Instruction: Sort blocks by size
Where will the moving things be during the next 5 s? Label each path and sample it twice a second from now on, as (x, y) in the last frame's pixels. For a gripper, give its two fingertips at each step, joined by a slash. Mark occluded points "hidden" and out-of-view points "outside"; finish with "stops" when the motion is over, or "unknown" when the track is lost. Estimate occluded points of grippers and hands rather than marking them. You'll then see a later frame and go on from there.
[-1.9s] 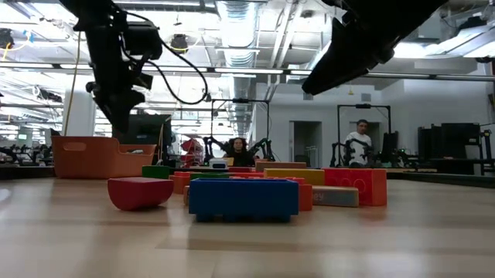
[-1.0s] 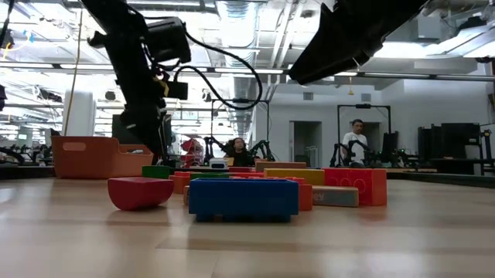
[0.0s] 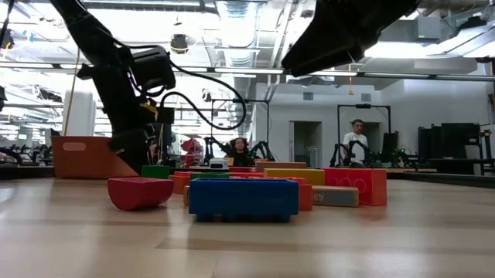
small red block: hidden hidden (191, 131) (201, 87) (206, 70) (209, 53) (222, 61) (298, 63) (412, 31) hidden hidden
robot's left gripper: (151, 174)/(149, 180) (162, 167)/(161, 170) (198, 133)/(195, 129) (211, 92)/(204, 82) (220, 76)/(213, 65) (228, 58)/(220, 45) (231, 68)/(217, 45) (217, 88)/(202, 72) (219, 90)/(207, 77) (221, 91)/(211, 83) (224, 89)/(213, 82)
robot's right gripper: (285, 65)/(294, 73) (287, 72)/(295, 77) (255, 111)/(250, 83) (213, 79)/(211, 49) (206, 85)/(203, 56) (203, 75)/(201, 56) (210, 79)/(209, 63) (294, 84)/(286, 70) (465, 29)/(439, 45) outside outside

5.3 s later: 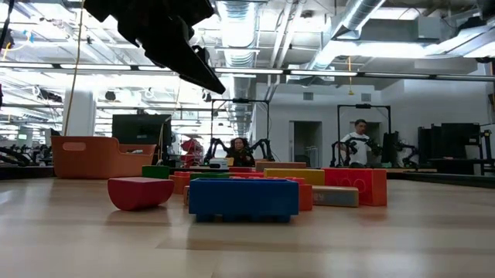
long wooden block: (281, 167) (281, 167) (281, 167) (281, 167) (285, 152) (293, 128) (301, 104) hidden hidden hidden (241, 12)
robot's left gripper: (222, 91)/(213, 84) (218, 96)/(209, 89) (212, 103)/(201, 96) (200, 120)/(188, 111) (189, 114)/(179, 105) (189, 115)/(180, 108) (199, 113)/(193, 108) (215, 98)/(211, 95) (245, 38)/(241, 24) (250, 13)/outside (251, 24)/(253, 8)
robot's right gripper: outside (370, 113)/(372, 118) (312, 125)/(314, 127) (264, 143)/(264, 141) (257, 172)/(257, 168) (268, 177)/(267, 174) (282, 107)/(282, 109) (377, 48)/(372, 60) outside outside outside

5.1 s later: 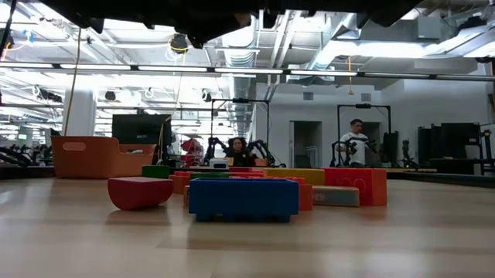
long wooden block: (241, 12) (220, 43) (125, 122) hidden hidden hidden hidden hidden hidden hidden hidden
small green block: (155, 175) (155, 175) (155, 175) (155, 175) (156, 175) (156, 175) (158, 175) (177, 146) (228, 92) (270, 35) (299, 22)
robot's left gripper: (251, 22)/(253, 9) (233, 63)/(234, 59) (127, 121)/(132, 124) (114, 128)/(122, 137) (162, 134)/(155, 136) (162, 170)/(143, 177) (164, 181)/(150, 188) (172, 160)/(167, 162) (247, 89)/(246, 87) (280, 30)/(279, 23) (297, 15)/(298, 7)
robot's right gripper: outside (245, 9)/(247, 24) (283, 99)/(287, 106) (292, 97)/(296, 104) (287, 110)/(293, 115) (282, 100)/(289, 109) (283, 98)/(290, 108) (286, 102)/(292, 110) (308, 79)/(310, 79) (318, 59)/(319, 62) (351, 72)/(355, 73)

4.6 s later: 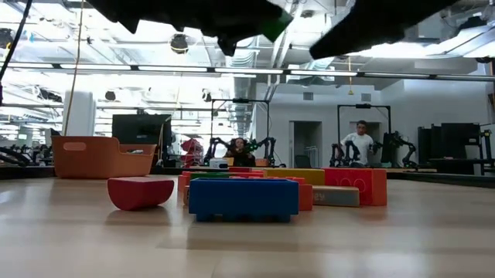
small green block: (275, 24) (306, 22) (427, 23) hidden hidden hidden hidden hidden hidden hidden hidden
robot's left gripper: (282, 22)/(282, 15) (315, 23)/(316, 14) (446, 13)/outside outside outside outside (357, 108)/(363, 104) (230, 91)/(231, 84) (191, 100)/(190, 96) (186, 107)/(186, 104) (186, 107)/(186, 103)
robot's right gripper: (311, 52)/(313, 55) (368, 85)/(374, 87) (394, 65)/(405, 74) (383, 50)/(393, 59) (376, 42)/(386, 52) (375, 40)/(384, 51) (373, 57)/(382, 63) (334, 115)/(337, 117) (327, 163)/(333, 160) (345, 166)/(353, 161) (352, 175)/(362, 170)

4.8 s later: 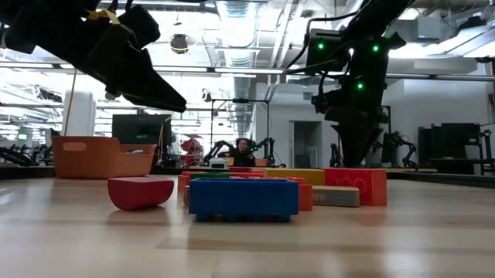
dark blue rectangular block: hidden hidden (344, 151) (270, 97) (244, 80) (238, 56) (236, 53) (160, 99) (115, 127) hidden hidden
robot's left gripper: (185, 108)/(186, 104) (187, 104)/(188, 99) (196, 89)/(196, 84) (210, 67)/(210, 60) (231, 50)/(232, 40) (253, 47)/(257, 38) (253, 42)/(254, 39) (168, 104)/(171, 105) (120, 129)/(126, 133) (170, 127)/(168, 125) (186, 158)/(180, 156)
robot's right gripper: (348, 168)/(358, 164) (357, 182)/(365, 178) (336, 159)/(337, 158) (264, 97)/(266, 99) (242, 90)/(245, 92) (232, 62)/(235, 66) (232, 68)/(238, 75) (273, 129)/(279, 129) (269, 118)/(274, 119) (271, 123)/(276, 123) (274, 128)/(280, 128)

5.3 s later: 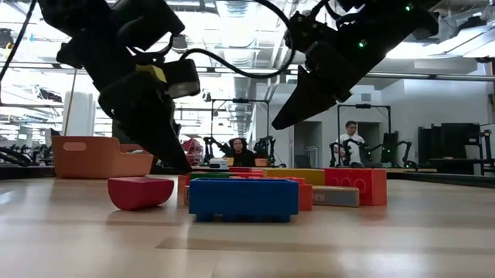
small red-orange studded brick: (190, 183) (210, 154) (229, 125) (246, 96) (254, 70) (260, 45) (264, 23) (300, 25) hidden hidden hidden
robot's left gripper: (192, 175)/(190, 174) (197, 185)/(197, 191) (203, 143)/(202, 144) (252, 96)/(251, 90) (258, 77)/(256, 63) (261, 61)/(259, 44) (268, 44)/(264, 25) (251, 55)/(244, 28) (229, 90)/(221, 78) (219, 103)/(208, 92) (216, 103)/(197, 87)
robot's right gripper: (275, 126)/(280, 126) (278, 129)/(284, 129) (297, 107)/(299, 109) (290, 76)/(282, 55) (271, 66)/(262, 40) (258, 63)/(249, 38) (245, 45)/(242, 36) (288, 45)/(285, 41) outside outside (437, 71)/(439, 85)

